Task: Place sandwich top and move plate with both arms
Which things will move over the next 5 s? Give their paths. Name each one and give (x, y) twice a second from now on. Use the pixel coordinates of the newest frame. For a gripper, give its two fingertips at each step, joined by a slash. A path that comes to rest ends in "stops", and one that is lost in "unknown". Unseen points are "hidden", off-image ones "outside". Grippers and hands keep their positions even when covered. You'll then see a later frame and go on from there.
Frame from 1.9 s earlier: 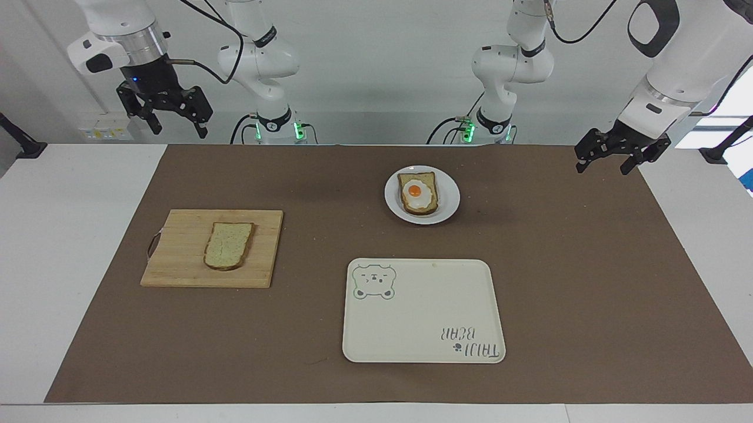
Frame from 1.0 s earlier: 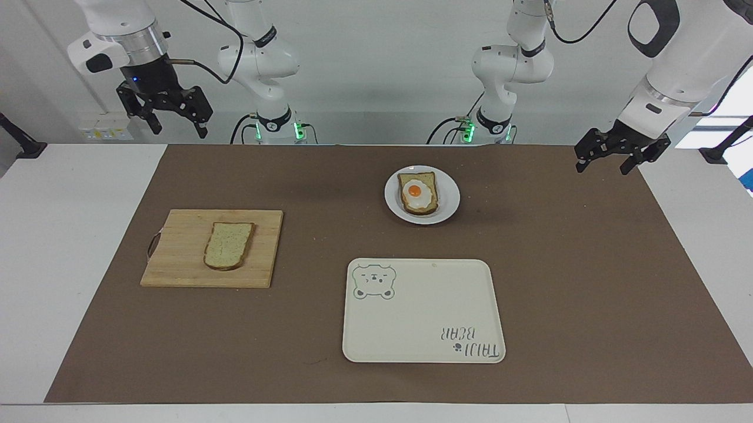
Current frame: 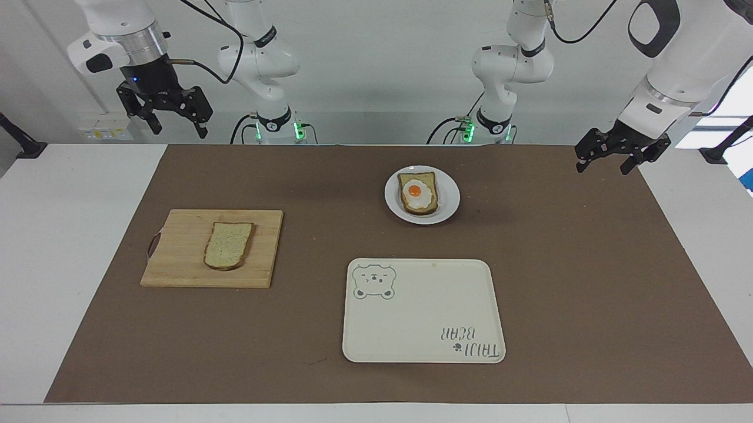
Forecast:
robot's right gripper: (160, 131)/(202, 135) (159, 131)/(201, 135) (158, 131)/(201, 135) (143, 135)/(186, 140) (151, 135)/(193, 139) (154, 142)/(196, 146) (155, 164)/(197, 166) (157, 197)/(195, 198) (172, 230)/(207, 231) (186, 238)/(218, 236) (192, 247)/(223, 244)

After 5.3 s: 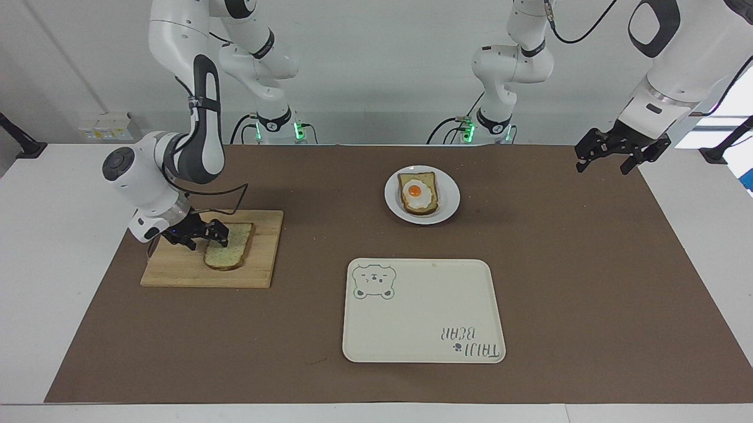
plain bread slice: (229, 246) (229, 246) (229, 246) (229, 246) (224, 243) (231, 229) (275, 222) (324, 210) (370, 199) (406, 188) (426, 182)
robot's right gripper: (195, 248)/(225, 245) (208, 249)/(218, 248) (210, 248)/(212, 248) (210, 248)/(211, 248) (203, 243)/(205, 242) (207, 225)/(209, 224) (254, 221)/(255, 221) (312, 210)/(313, 209) (350, 196)/(352, 196) (391, 185)/(393, 184) (412, 179)/(414, 178)

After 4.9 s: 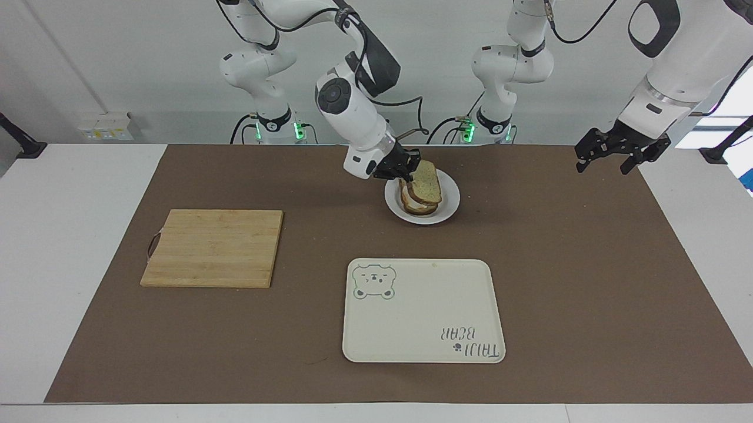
robot's left gripper: (582, 169)/(622, 170) (582, 169)/(622, 170) (582, 169)/(622, 170) (582, 169)/(622, 170) (582, 169)/(622, 170) (582, 169)/(622, 170) (582, 169)/(622, 170) (571, 160)/(608, 164) (533, 172)/(561, 179) (494, 176)/(516, 189) (458, 183)/(478, 196)
robot's right gripper: (408, 180)/(409, 179) (415, 176)/(417, 175) (417, 183)/(418, 182) (410, 188)/(411, 187) (400, 195)/(407, 193) (378, 204)/(407, 196) (340, 219)/(372, 213) (300, 206)/(334, 203) (266, 192)/(300, 193) (221, 188)/(255, 190) (182, 181)/(218, 184)

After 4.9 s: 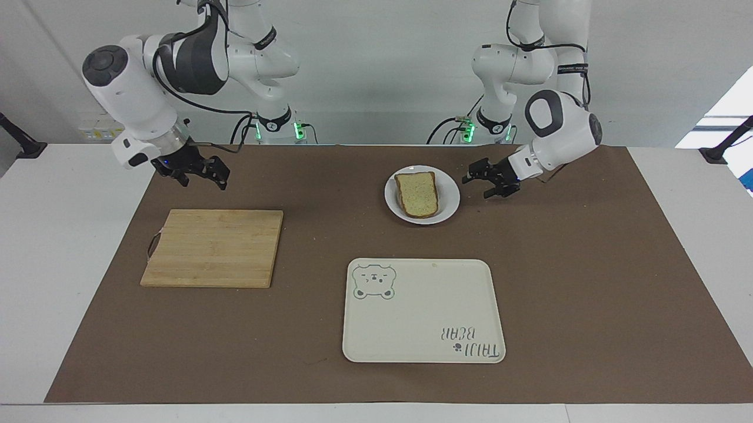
plain bread slice: (418, 194) (418, 194) (417, 193) (418, 193) (426, 196) (435, 213) (435, 249) (427, 286) (418, 300) stops
round white plate: (422, 195) (422, 195) (422, 195) (423, 194) (432, 196) (441, 213) (442, 248) (434, 284) (424, 298) stops
bread slice with fried egg: (418, 193) (418, 193) (418, 193) (419, 193) (427, 195) (436, 211) (436, 246) (427, 283) (418, 296) stops
robot's left gripper: (462, 183)/(482, 196) (443, 182)/(459, 193) (442, 185)/(455, 194) (444, 192)/(446, 193) (456, 193)/(458, 194) (467, 208)/(469, 209) (478, 241)/(479, 242) (468, 274)/(469, 274) (452, 283)/(455, 284) (484, 284)/(502, 286) (531, 260)/(558, 257)
robot's right gripper: (186, 183)/(221, 186) (162, 161)/(201, 164) (150, 132)/(193, 133) (151, 126)/(195, 128) (149, 126)/(194, 127) (149, 127)/(194, 128) (150, 129)/(195, 130) (152, 131)/(197, 131) (153, 132)/(197, 132) (158, 133)/(202, 133) (161, 134)/(205, 134)

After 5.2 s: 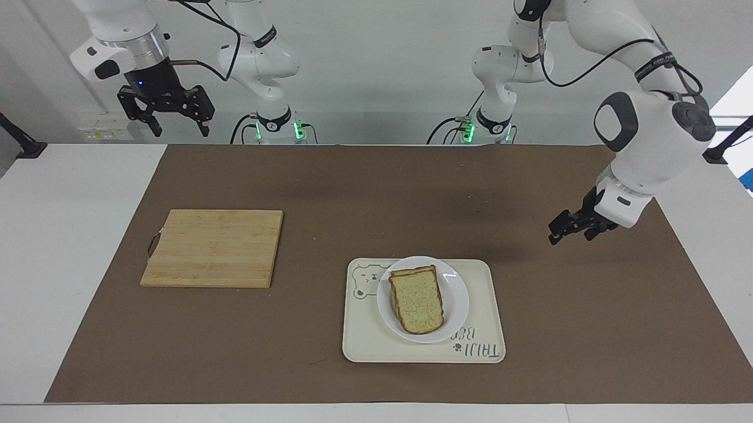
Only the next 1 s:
robot's left gripper: (555, 239)/(587, 235) (568, 191)/(606, 188) (577, 156)/(618, 155)

